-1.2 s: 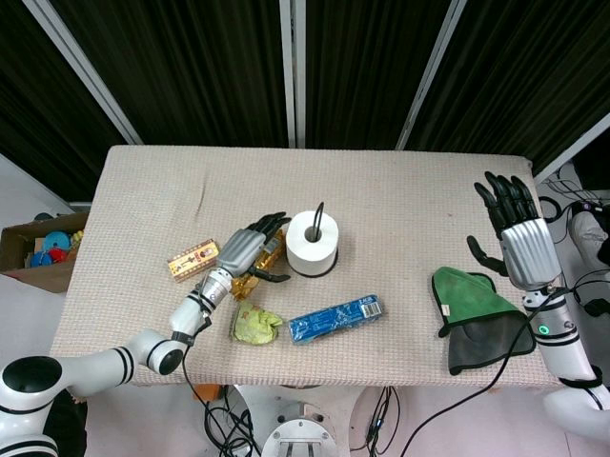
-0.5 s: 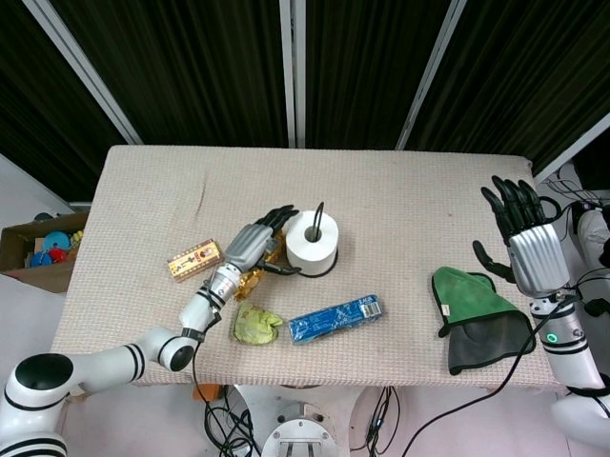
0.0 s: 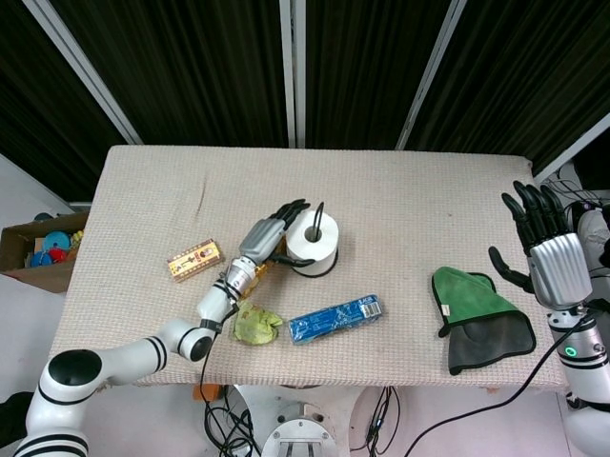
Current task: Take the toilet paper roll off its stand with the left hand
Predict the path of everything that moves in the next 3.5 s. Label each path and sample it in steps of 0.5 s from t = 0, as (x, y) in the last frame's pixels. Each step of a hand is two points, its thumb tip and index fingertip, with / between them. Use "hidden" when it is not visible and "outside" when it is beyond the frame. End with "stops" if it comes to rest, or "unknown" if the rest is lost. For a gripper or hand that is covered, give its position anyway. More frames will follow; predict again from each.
white toilet paper roll: (312, 243) (315, 242) (317, 237) (312, 209) (272, 168) (174, 165) (159, 192) (181, 208)
left robot hand: (315, 261)/(310, 205) (310, 266)/(313, 206) (315, 258)/(315, 202) (311, 235)/(305, 172) (273, 204)/(257, 125) (184, 198)/(154, 131) (168, 215)/(140, 162) (188, 228)/(159, 175)
right robot hand: (492, 248)/(504, 194) (502, 249)/(517, 196) (503, 249)/(520, 196) (507, 249)/(526, 195) (502, 256)/(520, 202) (494, 273)/(509, 224) (494, 286)/(509, 238) (495, 288)/(508, 240)

